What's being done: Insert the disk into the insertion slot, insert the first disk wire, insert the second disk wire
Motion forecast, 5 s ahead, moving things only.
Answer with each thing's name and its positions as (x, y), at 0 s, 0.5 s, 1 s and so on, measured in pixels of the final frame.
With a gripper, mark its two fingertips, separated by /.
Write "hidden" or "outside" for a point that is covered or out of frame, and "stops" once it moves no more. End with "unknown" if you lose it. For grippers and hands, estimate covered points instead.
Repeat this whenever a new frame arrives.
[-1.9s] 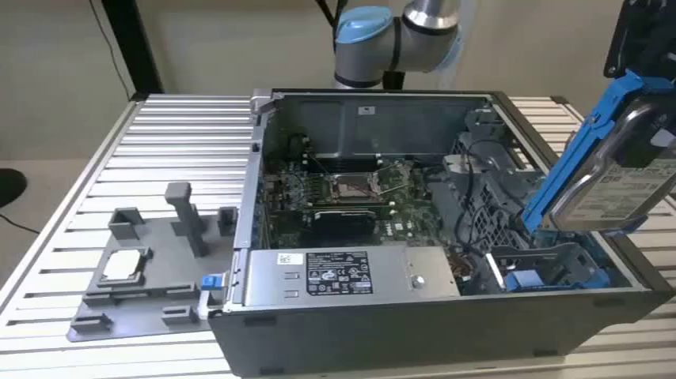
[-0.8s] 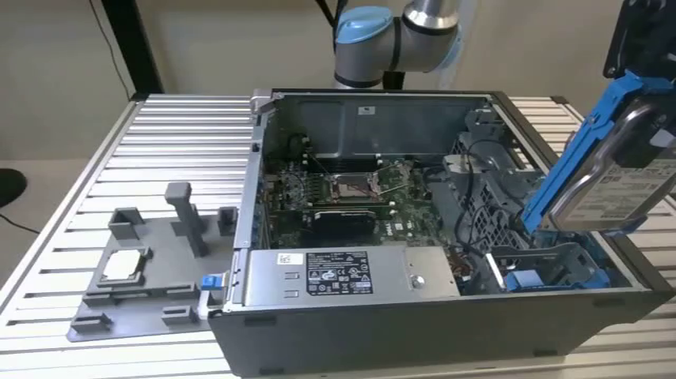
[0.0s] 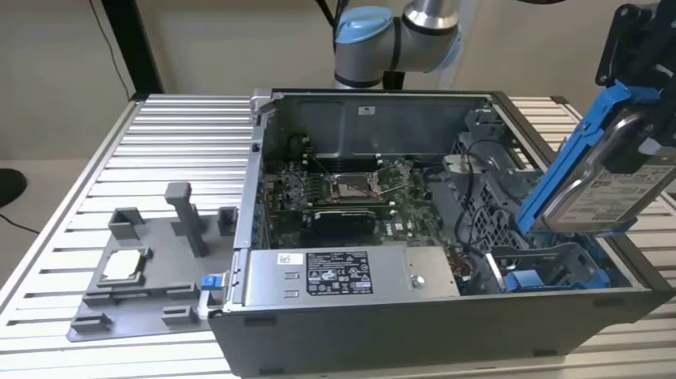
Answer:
hard disk in blue caddy: (608, 167) (601, 175) (594, 183) (588, 190) (582, 197) (577, 204) (571, 211) (564, 218) (560, 225) (550, 239) (536, 259)
gripper: (608, 155)/(608, 155) (602, 163)/(602, 163) (596, 171)/(596, 171) (590, 179)/(590, 179) (584, 186)/(584, 186) (579, 194)/(579, 194) (573, 201)/(573, 201) (566, 207)/(566, 207) (560, 213)/(560, 213) (556, 218)/(556, 218) (556, 218)/(556, 218)

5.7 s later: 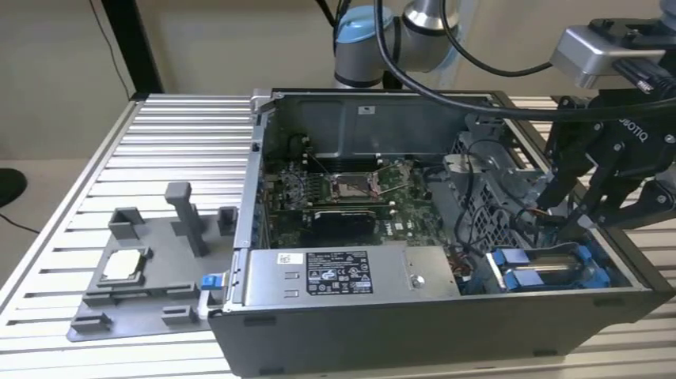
gripper: (541, 179)/(590, 246) (542, 179)/(591, 247) (555, 178)/(605, 245) (566, 178)/(615, 245) (562, 180)/(608, 246) (559, 177)/(601, 243) (558, 177)/(600, 243) (556, 178)/(596, 244) (552, 180)/(590, 246) (547, 183)/(582, 249) (544, 184)/(576, 250)

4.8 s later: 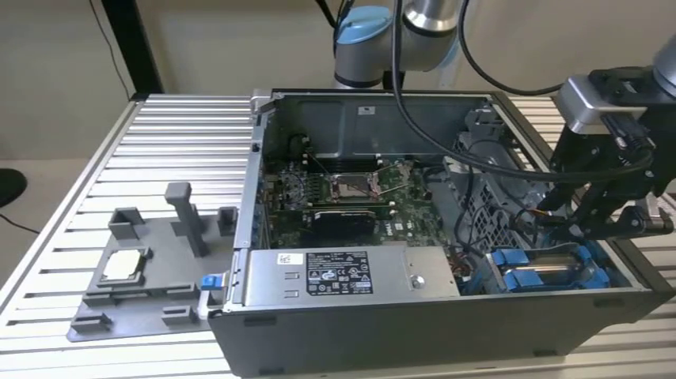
gripper: (544, 184)/(577, 250) (543, 184)/(576, 250) (543, 184)/(576, 249) (544, 183)/(576, 249) (544, 183)/(577, 249) (552, 220)/(552, 220) (552, 220)/(552, 220) (552, 220)/(552, 220) (553, 220)/(553, 220) (559, 231)/(559, 231) (560, 235)/(560, 235)

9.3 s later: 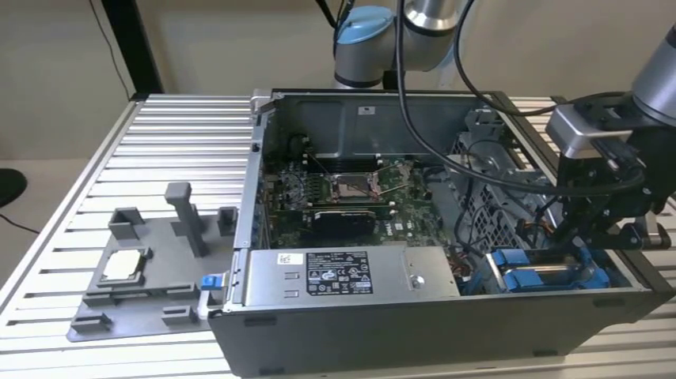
gripper: (562, 244)/(562, 244) (562, 244)/(562, 244) (562, 245)/(562, 245) (560, 248)/(560, 248) (558, 249)/(558, 249) (545, 214)/(586, 276) (548, 209)/(591, 271) (555, 200)/(600, 263) (558, 194)/(605, 257) (565, 194)/(613, 256) (571, 192)/(618, 255)

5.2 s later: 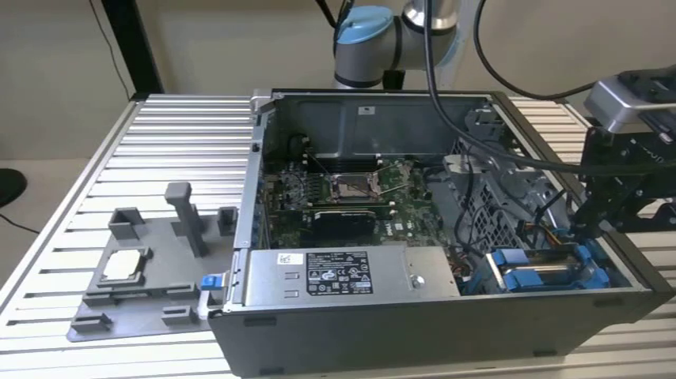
dark blue data wire: (553, 200) (553, 200) (553, 200) (553, 200) (553, 200) (552, 200) (550, 200) (548, 200) (546, 200) (542, 202) (537, 207)
gripper: (570, 190)/(616, 253) (567, 187)/(610, 250) (572, 189)/(614, 251) (570, 189)/(612, 250) (569, 189)/(610, 250) (570, 189)/(611, 250) (581, 224)/(581, 224) (578, 224)/(578, 224) (569, 223)/(569, 223) (562, 225)/(562, 225) (558, 234)/(558, 234)

